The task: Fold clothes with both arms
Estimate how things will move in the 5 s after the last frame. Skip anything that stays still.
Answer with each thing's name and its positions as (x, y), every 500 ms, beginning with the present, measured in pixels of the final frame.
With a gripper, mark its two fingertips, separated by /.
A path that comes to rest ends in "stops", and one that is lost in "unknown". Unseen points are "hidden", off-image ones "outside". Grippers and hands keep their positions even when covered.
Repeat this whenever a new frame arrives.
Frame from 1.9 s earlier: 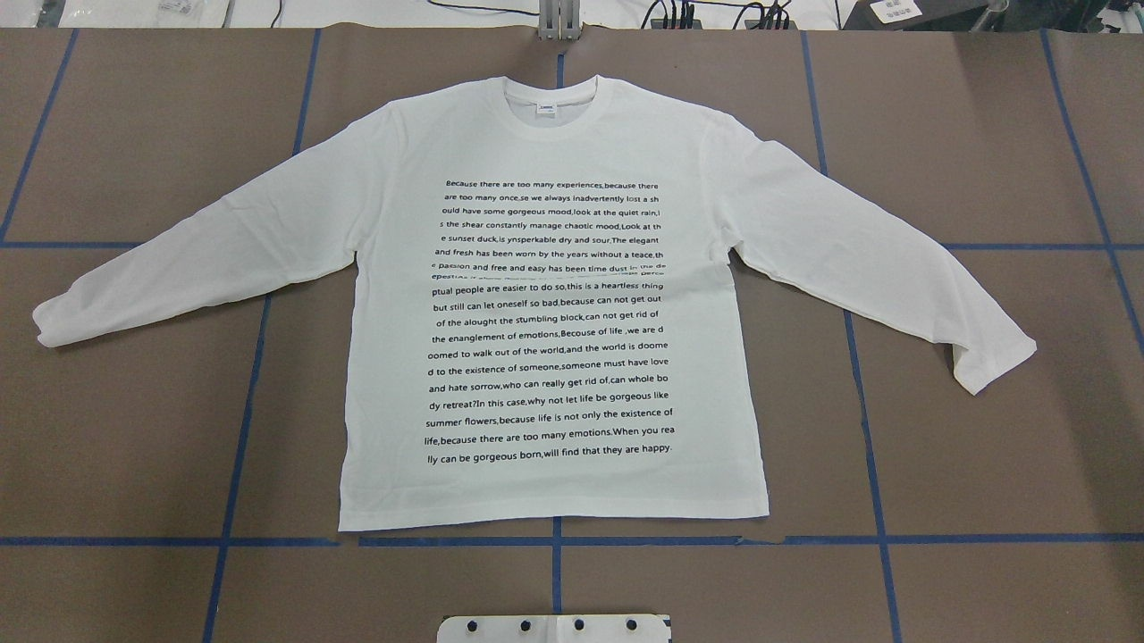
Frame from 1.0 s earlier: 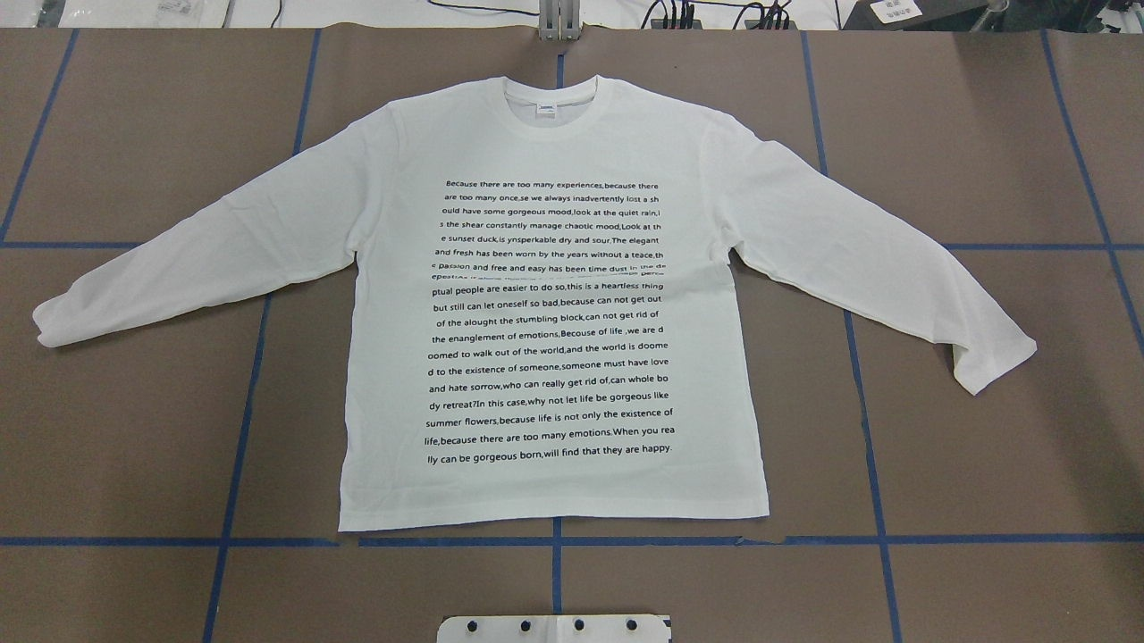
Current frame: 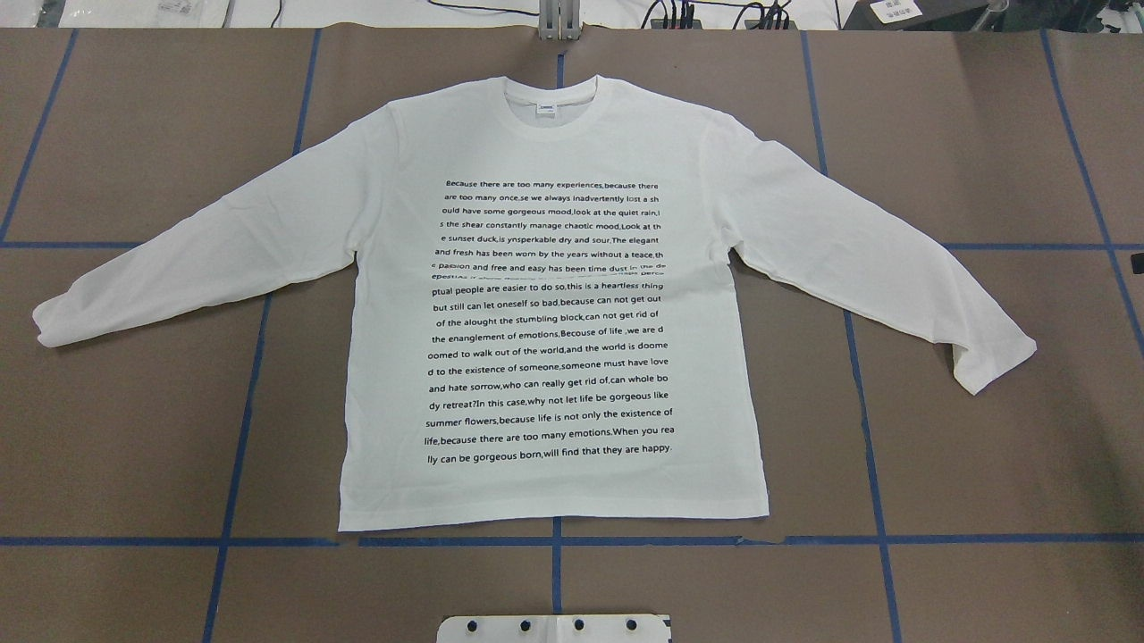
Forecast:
robot's right gripper: (1131, 266)/outside (1014, 318)/(1073, 315) (1012, 339)/(1062, 337) (1006, 341)/(1050, 339) (1000, 338)/(1040, 336) (1002, 339)/(1036, 337) (1014, 340)/(1025, 339) (1022, 332)/(1023, 332) (1050, 274)/(1051, 274) (1028, 171)/(1029, 171) (944, 77)/(945, 77)

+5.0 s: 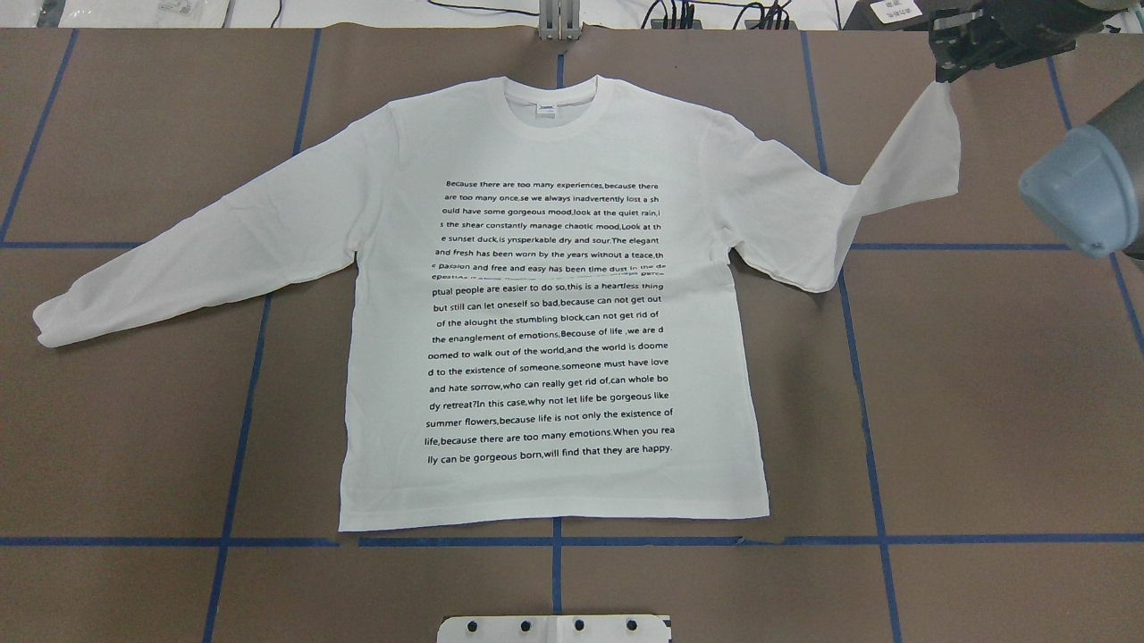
white long-sleeve printed shirt: (534, 286) (520, 286) (512, 292) stops
robot's right gripper: (936, 72)/(937, 72) (799, 31)/(800, 31) (585, 78)/(586, 77) (491, 141)/(492, 141) (456, 151)/(457, 151) (428, 155)/(431, 156) (389, 135)/(447, 144) (435, 106)/(510, 114) (625, 94)/(705, 88) (831, 131)/(909, 113) (939, 162)/(1016, 138)

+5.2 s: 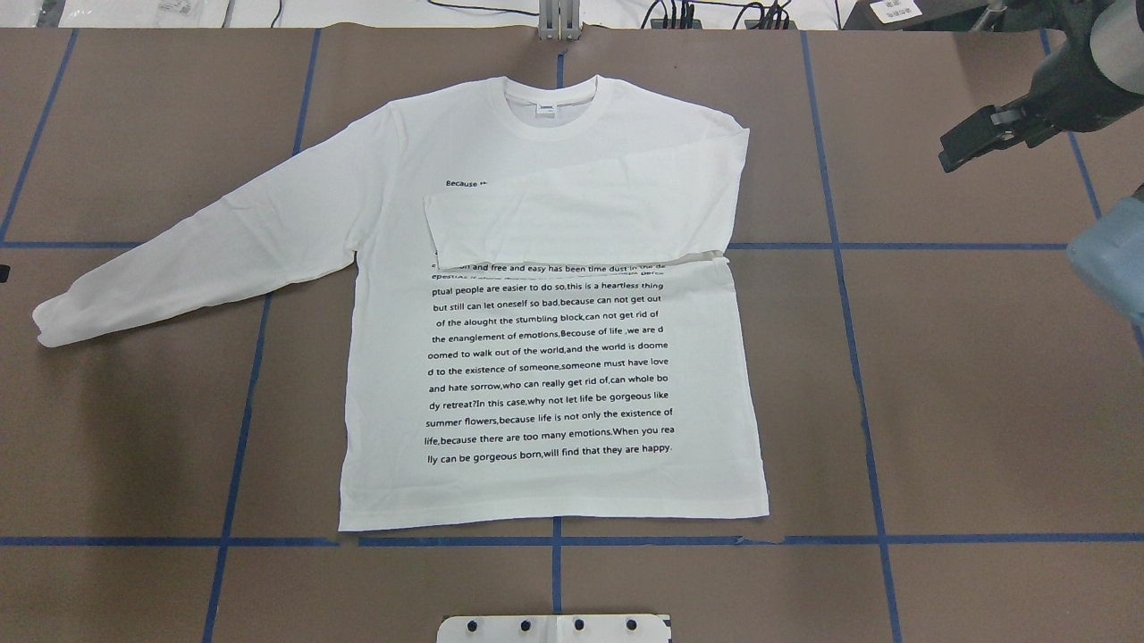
robot's left gripper: outside/(8, 273) (4, 291)/(41, 305) (14, 299)/(49, 311) (25, 305)/(50, 312) (29, 305)/(54, 312) (33, 307)/(57, 314) (39, 309)/(59, 315) (51, 311)/(52, 312) (73, 284)/(74, 284) (86, 209)/(87, 209) (138, 108)/(139, 109)
robot's right gripper: (946, 164)/(1023, 141) (960, 175)/(1038, 154) (967, 178)/(1045, 157) stops

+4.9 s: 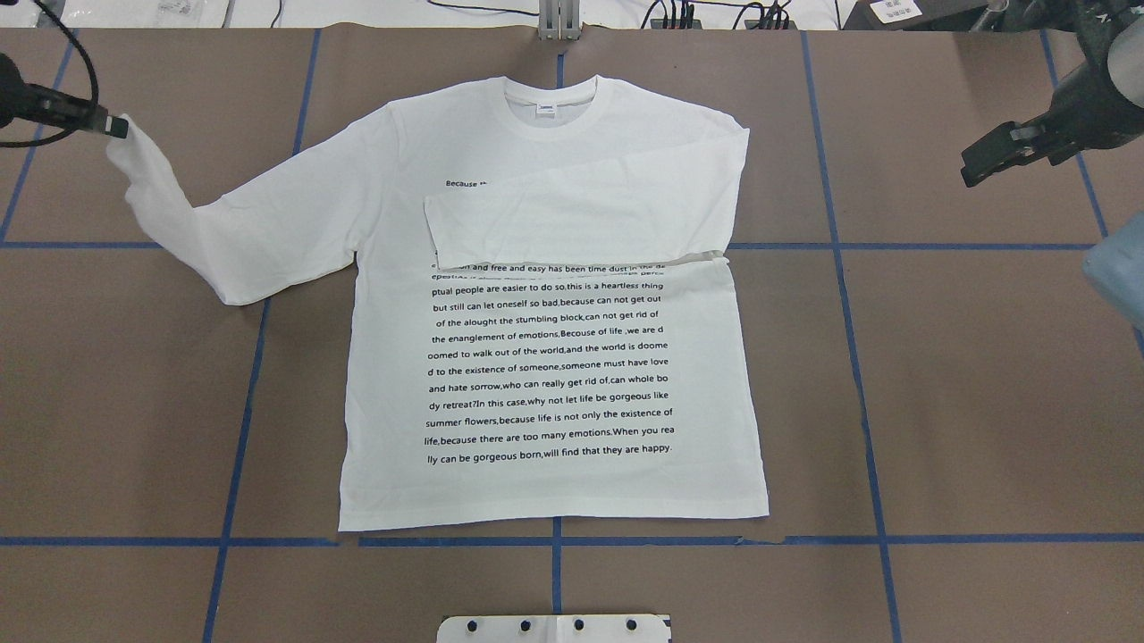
white long-sleeve printed shirt: (515, 295) (527, 295) (542, 301) (551, 304) stops
robot's left gripper: (123, 132)/(124, 132) (250, 75)/(251, 76) (436, 72)/(437, 72) (558, 128)/(559, 128) (616, 192)/(617, 192) (646, 211)/(647, 211) (659, 213)/(664, 213) (643, 210)/(697, 204) (570, 224)/(640, 226) (409, 289)/(479, 298) (307, 411)/(377, 416)
robot's right gripper: (968, 179)/(1046, 158) (968, 179)/(1046, 158) (967, 179)/(1046, 159) (969, 181)/(1047, 160) (970, 182)/(1048, 162) (970, 183)/(1048, 164) (968, 182)/(1046, 164) (955, 180)/(1034, 164) (864, 210)/(942, 205) (787, 335)/(866, 341) (747, 439)/(826, 450)

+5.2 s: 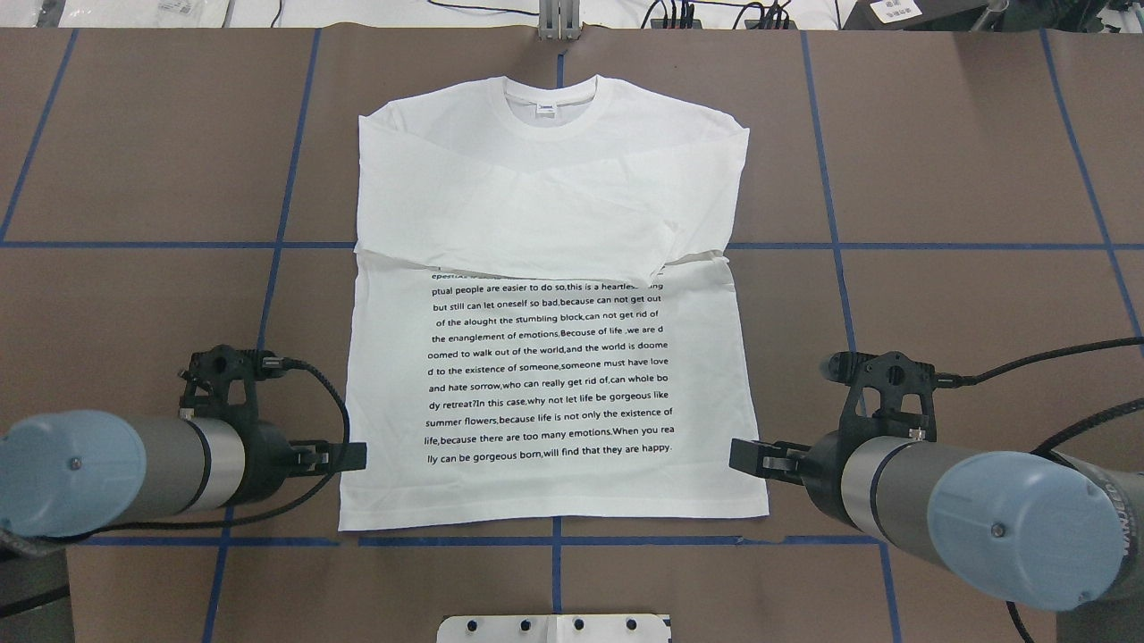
robot's left gripper: (296, 451)/(365, 451) (312, 501)/(366, 493) (332, 503)/(374, 496) (344, 502)/(381, 496) (353, 503)/(374, 500) (366, 505)/(367, 505) (376, 511)/(378, 511) (386, 512)/(387, 512) stops
robot's right gripper: (744, 450)/(824, 460) (743, 454)/(823, 464) (744, 452)/(823, 463) (743, 452)/(822, 463) (742, 453)/(822, 463) (740, 458)/(820, 467) (743, 474)/(816, 482) (761, 474)/(809, 479) (760, 479)/(802, 482) (755, 489)/(796, 491) (751, 491)/(791, 492)

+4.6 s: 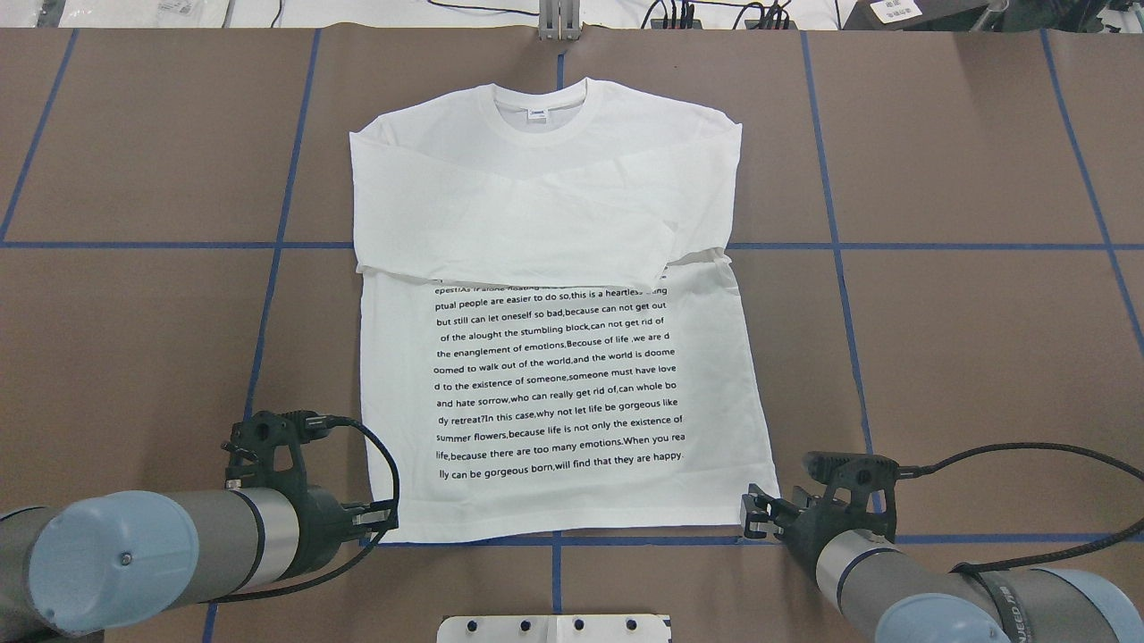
white long-sleeve printed shirt: (556, 314) (556, 314) (556, 314) (556, 314) (556, 314) (556, 326) (549, 372) (540, 324) (537, 288) (531, 284) (528, 285)
robot's left gripper: (386, 513)/(388, 512) (387, 513)/(388, 512) (387, 513)/(389, 512) (388, 512)/(390, 512) (388, 512)/(390, 511) (384, 513)/(385, 513) (315, 535)/(317, 534) (296, 407)/(299, 407) (292, 241)/(294, 241) (316, 195)/(318, 194) (332, 199)/(333, 199)
robot's right gripper: (751, 490)/(792, 492) (751, 491)/(791, 493) (750, 492)/(786, 494) (750, 494)/(784, 495) (763, 495)/(764, 495) (780, 482)/(781, 482) (854, 462)/(855, 462) (860, 346)/(862, 346) (802, 195)/(804, 195) (734, 148)/(735, 148) (711, 157)/(713, 158)

